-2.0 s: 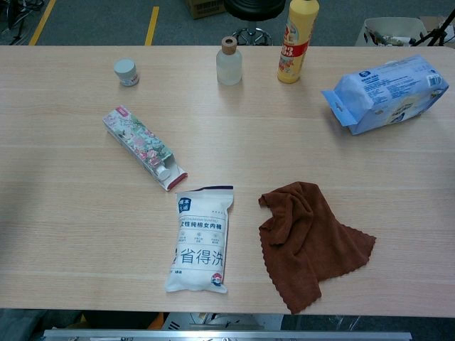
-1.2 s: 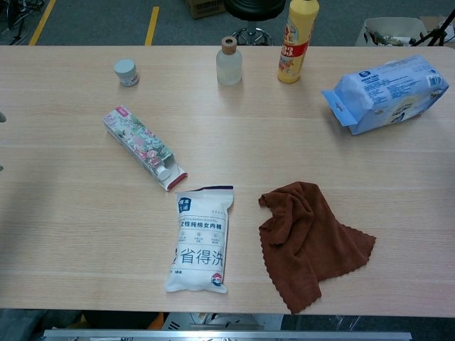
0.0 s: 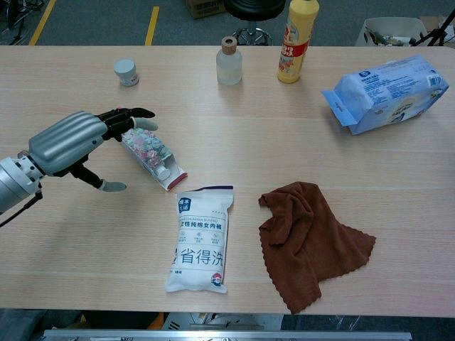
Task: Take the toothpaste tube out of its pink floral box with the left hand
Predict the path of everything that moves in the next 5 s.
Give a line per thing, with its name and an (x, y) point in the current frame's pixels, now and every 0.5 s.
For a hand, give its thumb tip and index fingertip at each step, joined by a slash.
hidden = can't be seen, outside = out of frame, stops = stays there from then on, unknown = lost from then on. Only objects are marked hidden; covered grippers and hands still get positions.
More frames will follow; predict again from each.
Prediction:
left robot hand: (125, 187)/(156, 128) (146, 183)/(182, 138) (141, 165)/(175, 126) (126, 154)/(159, 117) (119, 156)/(154, 119) (121, 160)/(155, 126) (124, 163)/(162, 125) (129, 165)/(168, 124) (133, 170)/(173, 131) (135, 170)/(173, 133) (134, 169)/(162, 141)

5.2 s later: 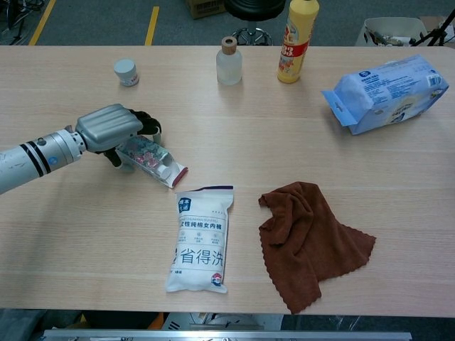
pink floral toothpaste box: (140, 151) (133, 150) (126, 147) (92, 133) (54, 121) (26, 125) (17, 120) (24, 134) (36, 165) (42, 179) (47, 188)
white toothpaste tube: (140, 154) (131, 152) (123, 148) (92, 136) (58, 124) (73, 144) (117, 157) stops
left robot hand: (133, 169)/(158, 144) (127, 165)/(148, 141) (117, 158)/(139, 136) (83, 147)/(105, 121) (45, 136)/(66, 107) (11, 136)/(30, 106) (3, 134)/(19, 102) (18, 152)/(30, 117) (37, 183)/(48, 149) (45, 195)/(56, 163) (49, 201)/(64, 168)

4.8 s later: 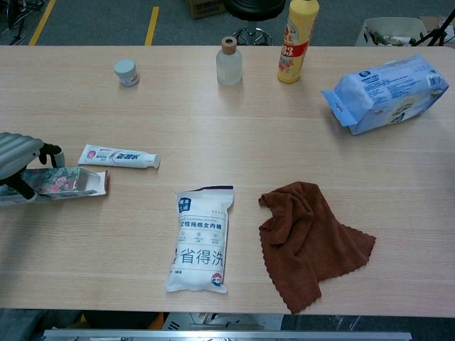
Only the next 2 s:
left robot hand: (50, 200)/(61, 168) (48, 203)/(68, 168) (41, 183)/(63, 139) outside outside

